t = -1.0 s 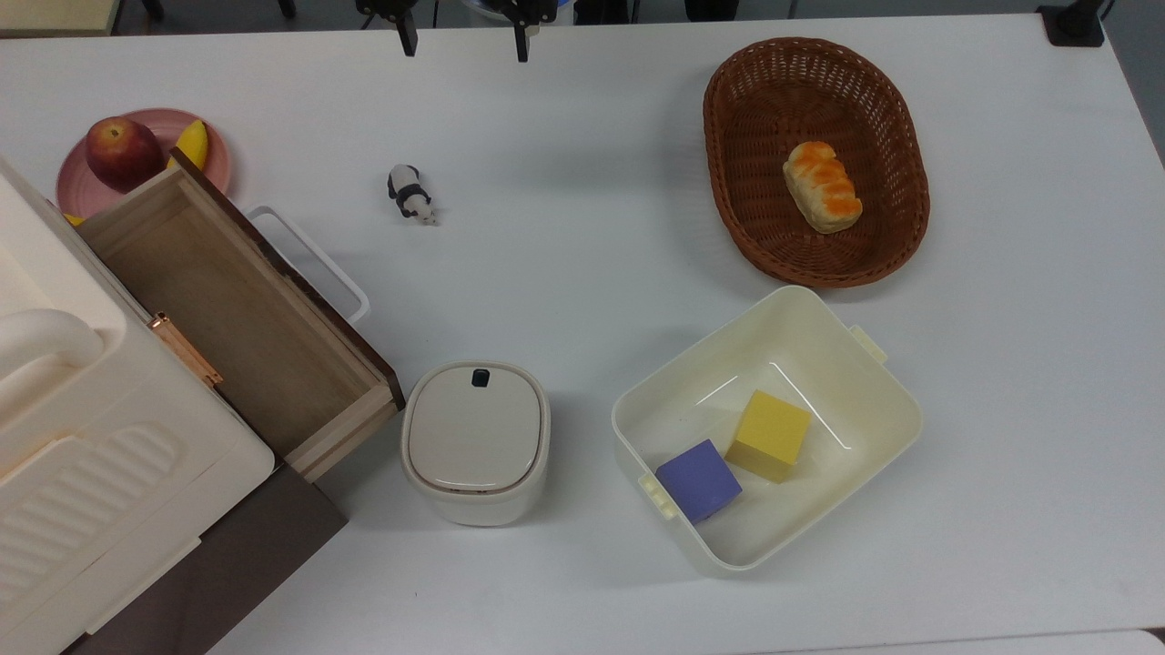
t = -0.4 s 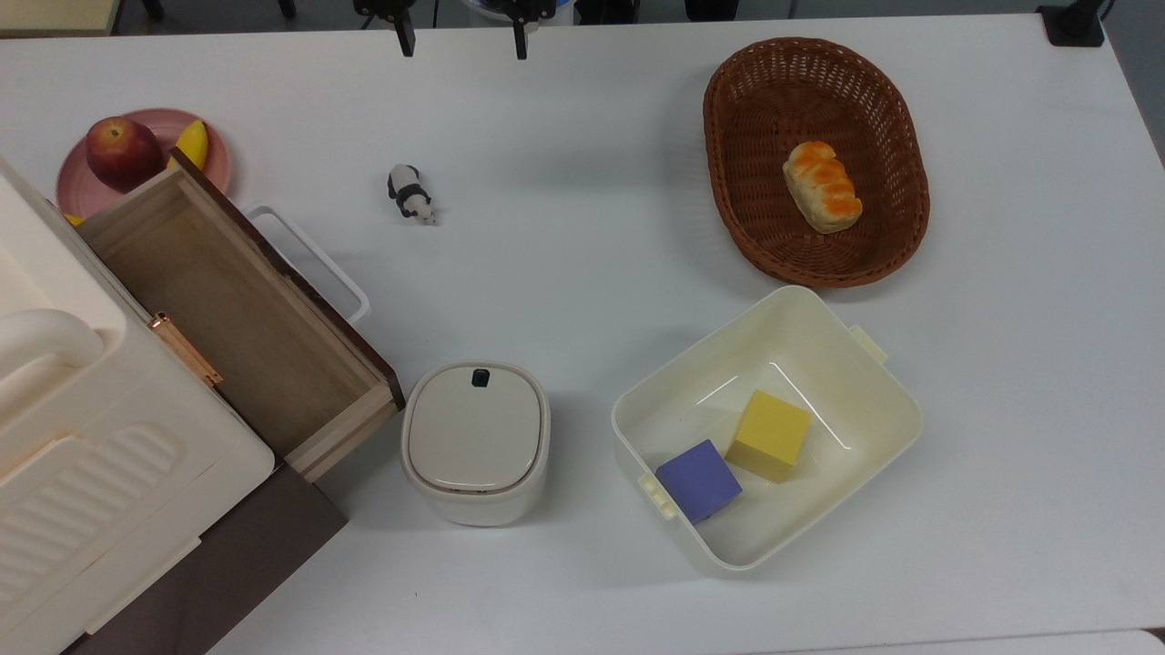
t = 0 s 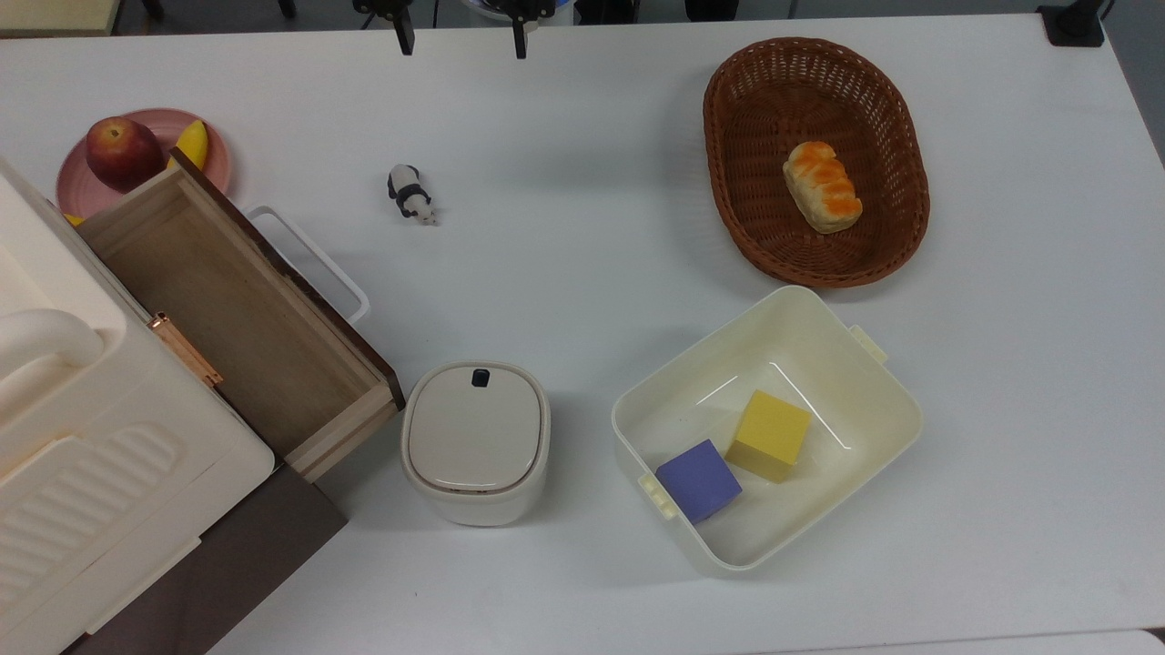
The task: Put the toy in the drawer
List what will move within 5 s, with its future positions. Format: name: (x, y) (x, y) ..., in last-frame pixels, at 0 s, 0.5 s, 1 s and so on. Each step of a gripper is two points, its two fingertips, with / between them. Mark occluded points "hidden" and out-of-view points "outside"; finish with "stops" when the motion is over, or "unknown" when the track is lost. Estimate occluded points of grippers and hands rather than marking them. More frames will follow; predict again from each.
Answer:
black and white panda toy: (411, 195) (411, 195) (411, 195) (411, 195) (411, 195) (411, 195) (411, 195) (411, 195) (411, 195) (410, 201) (432, 217)
gripper: (412, 47)/(516, 50) (390, 57)/(491, 58) (410, 64)/(508, 64) (404, 88)/(496, 98) (354, 127)/(435, 106) (347, 157)/(419, 130) (370, 187)/(439, 159) (382, 202)/(449, 173) (397, 203)/(434, 187) (395, 210)/(425, 199) (420, 235)/(455, 227)

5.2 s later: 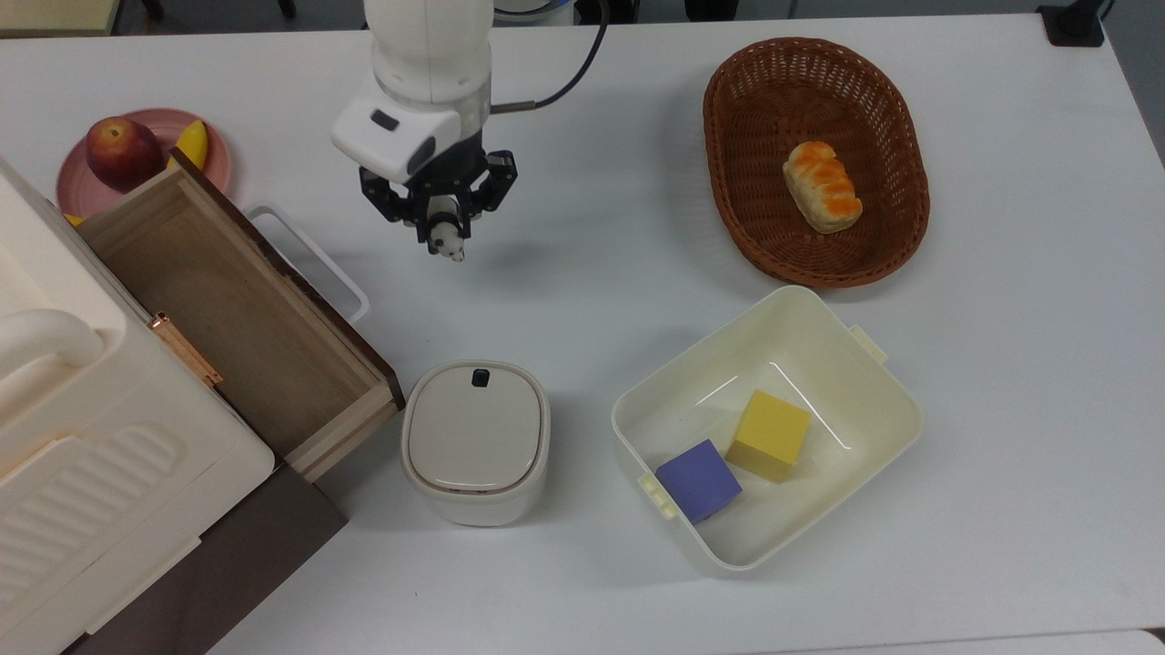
black and white panda toy: (444, 226) (377, 214) (273, 203) (184, 210) (170, 247) (178, 274) (220, 297) (247, 311) stops
gripper: (423, 235)/(461, 231) (356, 219)/(399, 220) (260, 200)/(302, 207) (160, 208)/(200, 219) (149, 259)/(188, 270) (135, 261)/(206, 281) (132, 256)/(225, 281) (189, 243)/(291, 264) (368, 208)/(473, 218) (465, 117)/(567, 122) (430, 51)/(533, 62)

